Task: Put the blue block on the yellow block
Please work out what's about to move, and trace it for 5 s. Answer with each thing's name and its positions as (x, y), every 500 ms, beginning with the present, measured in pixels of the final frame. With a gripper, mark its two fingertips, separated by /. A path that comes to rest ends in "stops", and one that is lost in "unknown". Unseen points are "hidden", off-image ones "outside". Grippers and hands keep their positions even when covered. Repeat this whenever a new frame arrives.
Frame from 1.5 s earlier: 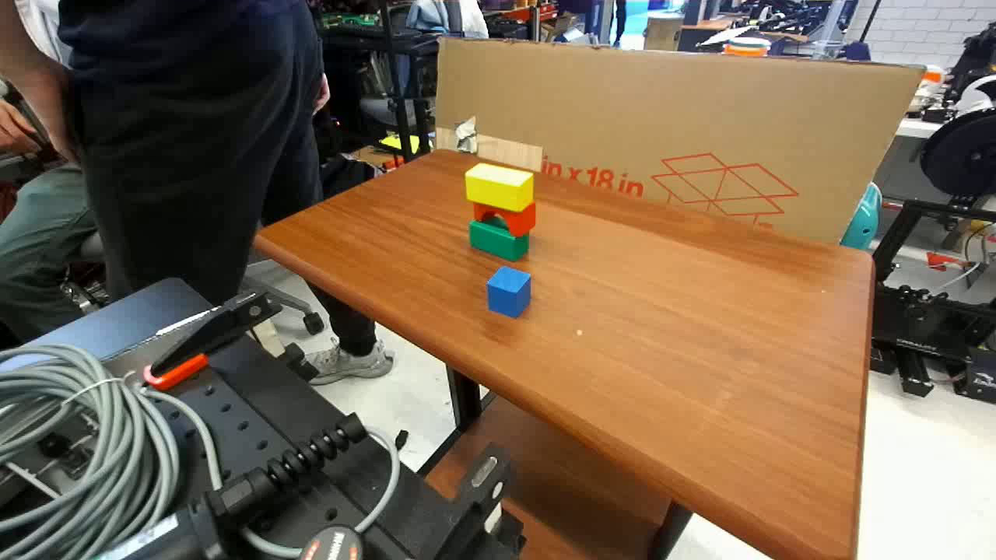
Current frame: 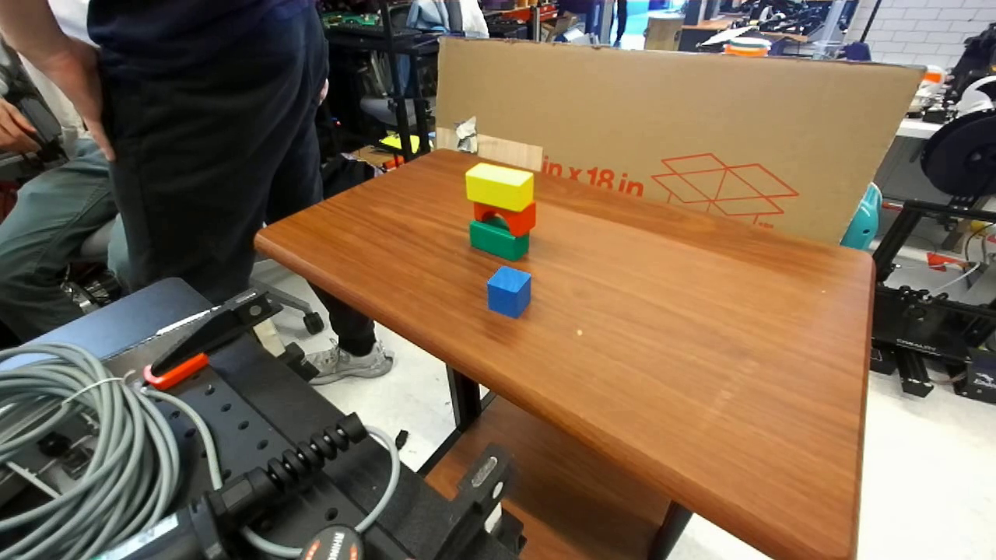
blue block: (509, 292) (509, 292) (509, 292) (509, 292) (509, 292) (509, 292) (506, 292) (493, 287) (486, 223) (506, 121) (498, 105)
gripper: outside (314, 163)/(268, 125) (445, 306)/(372, 248) (518, 342)/(435, 293) (540, 314)/(460, 276) (534, 294)/(458, 264) (523, 296)/(471, 277) (517, 299)/(489, 289) (492, 247)/(463, 235) (532, 129)/(502, 121) (513, 101)/(487, 95)

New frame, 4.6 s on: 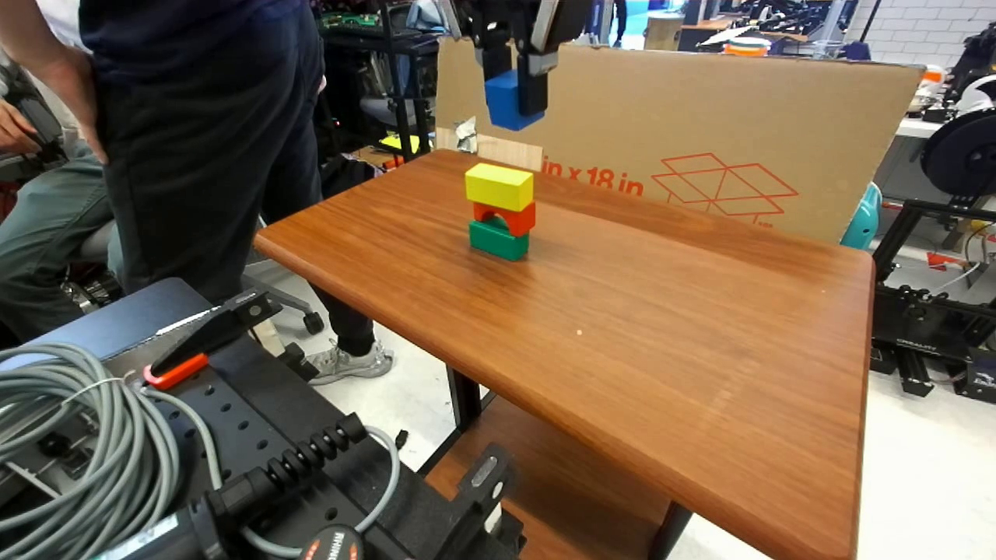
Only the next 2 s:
blue block: (514, 100) (494, 106) (496, 145) (494, 157) (493, 157)
gripper: (533, 113)/(504, 106) (509, 107)/(483, 101) (511, 155)/(487, 148) (510, 164)/(484, 158) (538, 155)/(475, 144)

